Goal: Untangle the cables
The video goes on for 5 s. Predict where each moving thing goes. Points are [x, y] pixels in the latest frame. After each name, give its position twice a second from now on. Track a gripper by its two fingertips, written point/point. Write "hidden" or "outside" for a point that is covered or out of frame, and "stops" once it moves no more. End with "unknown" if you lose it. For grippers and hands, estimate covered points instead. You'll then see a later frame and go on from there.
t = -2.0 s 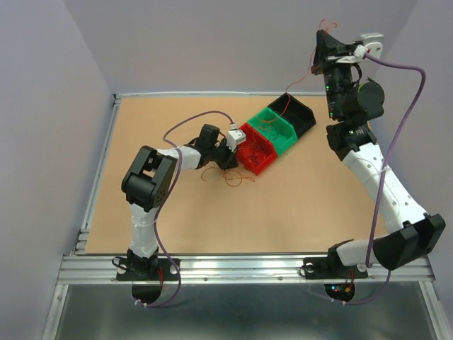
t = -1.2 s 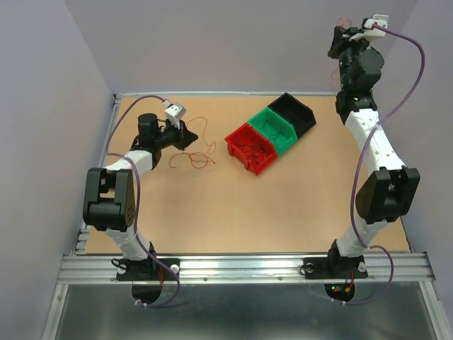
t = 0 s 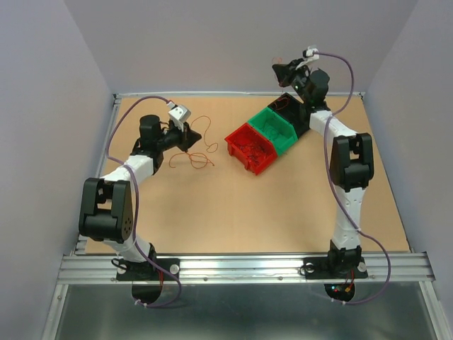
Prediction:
red bin: [251, 148] [251, 148] [251, 148] [250, 149] [245, 153] stops
green bin: [273, 130] [273, 130] [273, 130] [272, 131] [268, 135] stops
short orange cable: [281, 86] [286, 91] [290, 100] [297, 117] [295, 124] [294, 126] [294, 126] [294, 126] hidden [294, 126] [294, 126]
long orange cable: [197, 147] [198, 149] [198, 151] [199, 151] [199, 151] [198, 150] [198, 149] [197, 149] [195, 153] [191, 154] [186, 158]
robot's left gripper: [201, 136]/[201, 136] [204, 139]/[204, 139] [205, 142]/[205, 142] [205, 142]/[205, 142] [206, 143]/[206, 143] [205, 141]/[205, 141] [204, 138]/[204, 138] [203, 137]/[203, 137] [199, 134]/[199, 134] [192, 130]/[192, 130] [187, 128]/[187, 128]
robot's right gripper: [275, 64]/[275, 64] [280, 69]/[280, 69] [282, 87]/[282, 87] [283, 121]/[283, 121] [282, 125]/[285, 118] [266, 118]/[268, 111] [260, 106]/[266, 91] [251, 86]/[266, 70] [219, 134]/[220, 108] [194, 173]/[189, 150] [183, 185]/[178, 172]

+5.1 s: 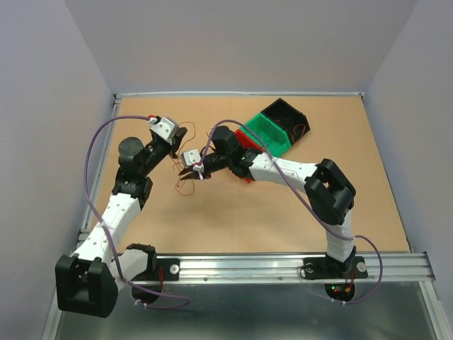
long orange cable: [185, 159] [180, 154] [177, 152] [172, 149] [174, 144] [212, 128] [267, 82] [287, 88] [274, 90] [288, 91] [292, 98]
robot's left gripper: [186, 128]/[186, 128] [178, 127]/[178, 127] [172, 124]/[172, 124] [163, 119]/[163, 119] [163, 121]/[163, 121] [161, 122]/[177, 127] [164, 124]/[179, 129] [167, 124]/[182, 131] [169, 125]/[184, 132] stops
robot's right gripper: [180, 179]/[179, 177] [182, 174]/[182, 174] [174, 164]/[176, 143] [162, 169]/[165, 156] [170, 148]/[170, 148] [223, 89]/[223, 89] [289, 48]/[289, 48] [301, 47]/[301, 47] [297, 53]/[297, 53] [306, 51]/[306, 51] [325, 55]/[325, 55]

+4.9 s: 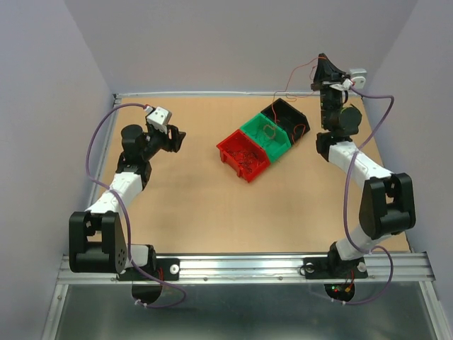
long orange cable: [290, 96] [303, 106] [311, 110] [315, 112] [319, 115] [323, 117] [302, 106] [300, 100] [297, 93] [288, 94] [279, 95]
robot's right gripper: [323, 53]/[323, 53] [327, 65]/[327, 65] [351, 70]/[351, 70] [367, 84]/[367, 84] [374, 90]/[374, 90] [350, 68]/[350, 68] [320, 56]/[320, 56] [316, 48]/[316, 48] [306, 48]/[306, 48] [289, 46]/[289, 46] [267, 57]/[267, 57]

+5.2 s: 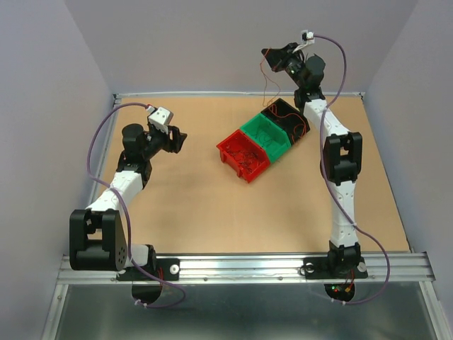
red bin: [243, 155] [243, 155] [243, 155] [243, 155] [243, 155] [242, 155] [241, 156] [235, 160] [210, 171] [205, 174] [205, 174]
green bin: [266, 137] [266, 137] [266, 137] [266, 137] [266, 137] [266, 137] [264, 138] [259, 142] [237, 155] [232, 158] [232, 158]
black bin: [287, 120] [287, 120] [287, 120] [287, 120] [287, 120] [286, 121] [284, 121] [280, 126] [263, 141] [259, 144] [259, 144]
short orange cable: [294, 126] [294, 126] [294, 126] [294, 126] [294, 126] [293, 126] [291, 128] [286, 132] [267, 149] [263, 152] [263, 152]
long orange cable: [275, 96] [278, 97] [281, 109] [293, 115] [291, 119] [284, 119] [286, 124] [282, 128] [265, 145] [260, 149] [259, 147]
robot's left gripper: [173, 127]/[187, 134] [175, 127]/[188, 135] [178, 127]/[191, 135] [179, 127]/[193, 136] [181, 130]/[194, 138] [182, 132]/[195, 140] [183, 132]/[196, 140] [183, 132]/[196, 140] [184, 132]/[197, 141] stops
robot's right gripper: [264, 49]/[264, 49] [267, 46]/[267, 46] [284, 92]/[284, 92] [311, 110]/[311, 110] [310, 128]/[310, 128] [293, 117]/[293, 117] [289, 125]/[289, 125] [284, 133]/[284, 133] [258, 154]/[262, 152] [264, 141]/[277, 138] [269, 160]/[286, 157]

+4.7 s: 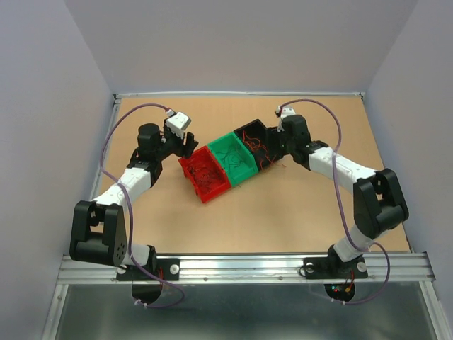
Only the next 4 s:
long orange cable: [260, 149] [258, 147] [255, 144] stops
robot's left gripper: [185, 133]/[198, 142] [188, 135]/[200, 143] [188, 135]/[200, 144] [188, 135]/[200, 143] [188, 134]/[200, 143] [188, 135]/[201, 144] [182, 130]/[197, 140] [155, 130]/[180, 143] [169, 155]/[189, 174]
robot's right gripper: [268, 147]/[283, 144] [268, 160]/[283, 157] [270, 160]/[272, 160] [266, 147]/[266, 147] [255, 134]/[255, 134] [250, 141]/[256, 140] [261, 123]/[278, 121] [282, 154]/[301, 150] [286, 172]/[303, 168]

